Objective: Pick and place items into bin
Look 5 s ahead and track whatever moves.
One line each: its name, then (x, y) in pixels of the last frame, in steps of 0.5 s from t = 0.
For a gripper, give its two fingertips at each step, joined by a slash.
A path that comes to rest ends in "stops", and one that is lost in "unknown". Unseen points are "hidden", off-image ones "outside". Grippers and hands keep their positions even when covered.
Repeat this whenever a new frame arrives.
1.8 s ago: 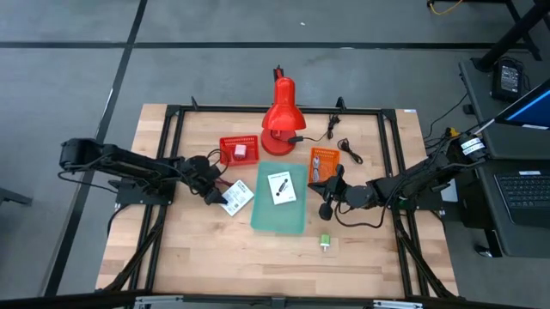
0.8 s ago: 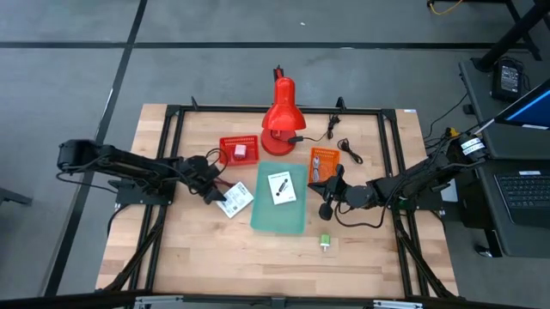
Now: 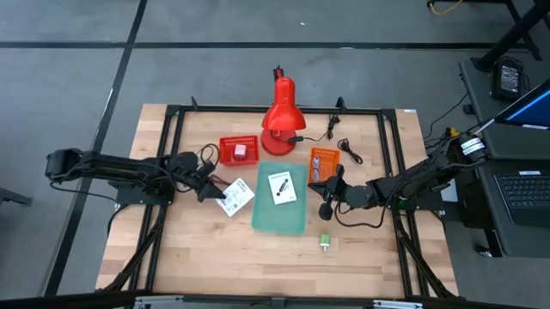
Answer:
white printed card: (235, 197) (236, 192) (240, 181) (241, 170) (247, 166) (258, 171) (268, 180) (277, 189) (278, 201) (274, 215) (273, 218)
robot's left gripper: (226, 197)/(226, 197) (228, 192)/(227, 193) (231, 180)/(231, 182) (233, 169)/(233, 170) (236, 167)/(236, 168) (253, 177)/(253, 179) (264, 190)/(264, 192) (267, 192)/(268, 193) (269, 197)/(271, 198) stops

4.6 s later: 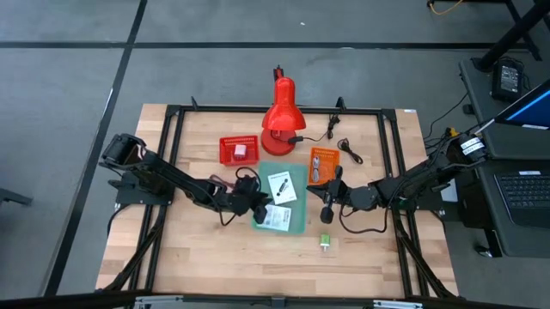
red bundled cable: (229, 184) (229, 184) (229, 184) (229, 184) (229, 184) (229, 184) (229, 184) (233, 185) (245, 190) (257, 194) (276, 200)
robot's left gripper: (269, 196)/(272, 200) (266, 193)/(267, 198) (247, 193)/(248, 201) (234, 187)/(235, 199) (222, 180)/(222, 191) (218, 177)/(217, 187) (221, 179)/(220, 187) (221, 187)/(220, 188) (230, 188)/(230, 188) (255, 196)/(255, 197) (277, 204)/(277, 204)
robot's right gripper: (307, 188)/(307, 188) (306, 191)/(306, 191) (306, 194)/(306, 194) (306, 196)/(306, 196) (306, 196)/(306, 196) (306, 193)/(306, 193) (306, 192)/(306, 192) (306, 192)/(306, 192) (306, 192)/(306, 192) (305, 192)/(305, 192) (299, 198)/(300, 192)

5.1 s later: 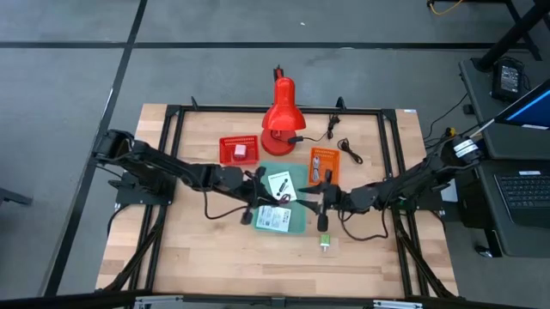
red bundled cable: (278, 201) (280, 196) (281, 194) (280, 197) (283, 197) (291, 191) (306, 183) (320, 175) (326, 154) (323, 157) (323, 161)
robot's left gripper: (279, 203)/(279, 204) (282, 196)/(282, 196) (282, 197)/(282, 197) (280, 200)/(280, 200) (279, 201)/(279, 203) (265, 195)/(264, 201) (262, 201)/(262, 202) (257, 196)/(256, 196) (252, 188)/(252, 188) stops
robot's right gripper: (296, 200)/(298, 191) (287, 207)/(289, 193) (272, 204)/(275, 190) (277, 201)/(278, 194) (277, 198)/(278, 198) (290, 191)/(290, 191) (301, 185)/(301, 185) (318, 174)/(318, 174) (324, 160)/(324, 160) stops

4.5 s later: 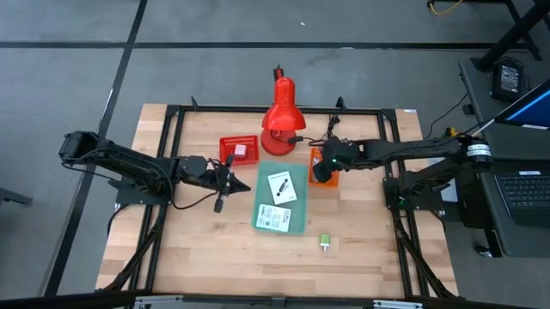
red bundled cable: (323, 157) (323, 161) (322, 166) stops
robot's right gripper: (323, 161)/(324, 161) (321, 163)/(322, 163) (321, 163)/(325, 160) (335, 155)/(338, 153) (345, 157)/(348, 154) (349, 151)/(352, 149) (349, 148)/(355, 143) (348, 151)/(356, 146) (349, 159)/(357, 154) (349, 159)/(355, 155) (354, 158)/(354, 158)

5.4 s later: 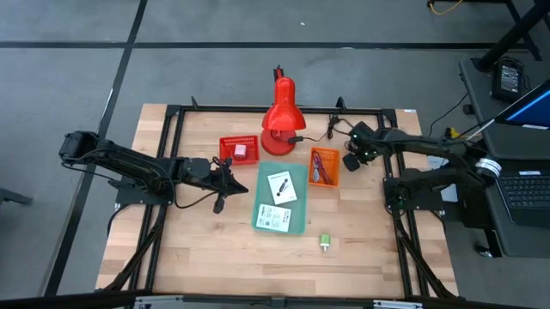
black bundled cable: (353, 152) (355, 149) (348, 152) (341, 157) (333, 162) (327, 163) hidden hidden hidden hidden (323, 171)
robot's right gripper: (359, 158)/(359, 157) (358, 155)/(358, 155) (350, 157)/(350, 157) (345, 163)/(345, 163) (337, 170)/(337, 170) (335, 169)/(335, 169) (328, 169)/(328, 169) (326, 172)/(327, 171) (322, 174)/(327, 170) (320, 188)/(323, 186) (331, 213)/(331, 213)

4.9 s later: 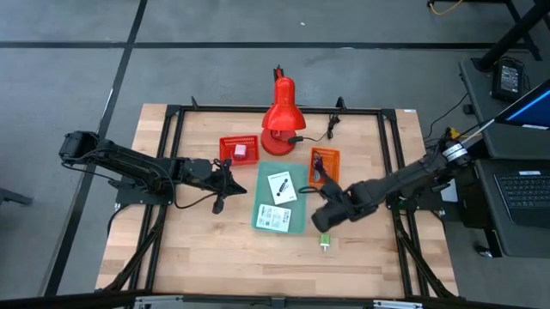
robot's right gripper: (329, 209)/(329, 209) (338, 231)/(338, 231) (331, 252)/(331, 252) (328, 251)/(333, 249) (322, 249)/(334, 246) (319, 246)/(333, 245) (320, 244)/(334, 243) (319, 244)/(332, 243) (320, 245)/(332, 244) (322, 246)/(330, 245) (316, 243)/(324, 241)

